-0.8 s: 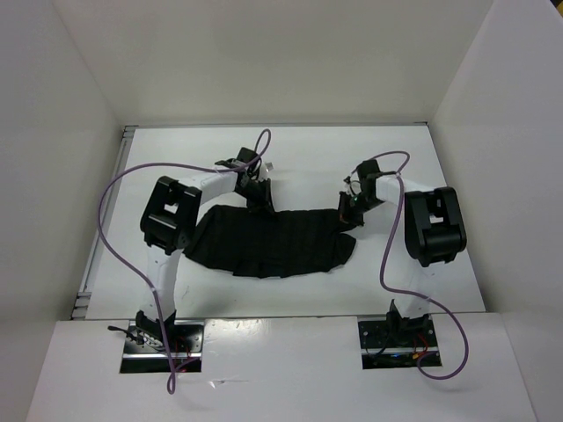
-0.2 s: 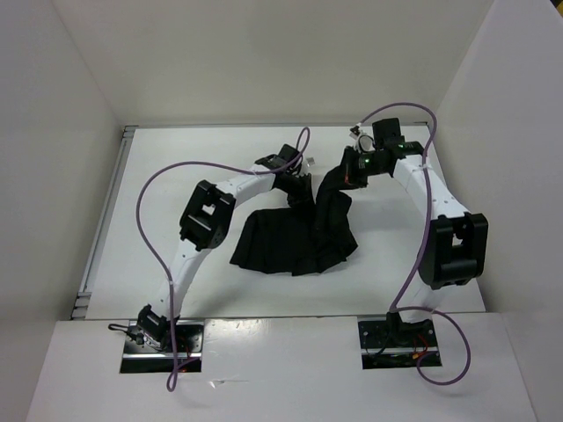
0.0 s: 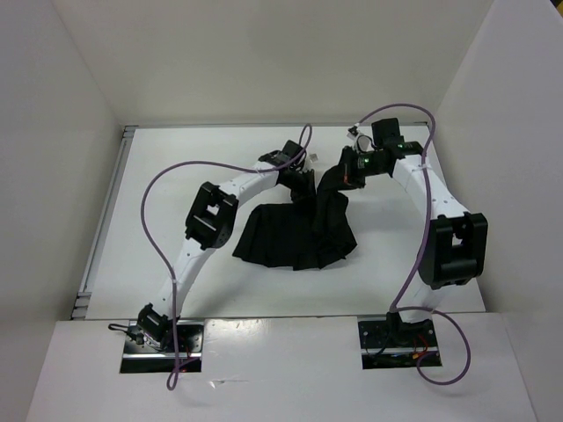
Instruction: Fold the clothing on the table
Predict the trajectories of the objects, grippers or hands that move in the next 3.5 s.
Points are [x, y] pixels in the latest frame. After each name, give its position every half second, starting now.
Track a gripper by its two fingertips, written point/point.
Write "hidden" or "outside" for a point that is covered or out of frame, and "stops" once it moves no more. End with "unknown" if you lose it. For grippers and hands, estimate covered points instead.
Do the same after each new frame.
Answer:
black skirt: [303, 228] [298, 228] [293, 228] [286, 228] [280, 230] stops
robot's left gripper: [319, 209]/[319, 209] [301, 196]/[303, 195] [243, 206]/[243, 206] [249, 225]/[249, 225] [249, 224]/[249, 224] [234, 168]/[235, 168] [246, 241]/[246, 241] [237, 220]/[247, 217]
robot's right gripper: [324, 188]/[324, 188] [314, 190]/[314, 190] [302, 197]/[302, 197] [282, 199]/[282, 199] [255, 205]/[265, 211] [286, 166]/[293, 170] [296, 207]/[303, 211] [307, 195]/[319, 200]

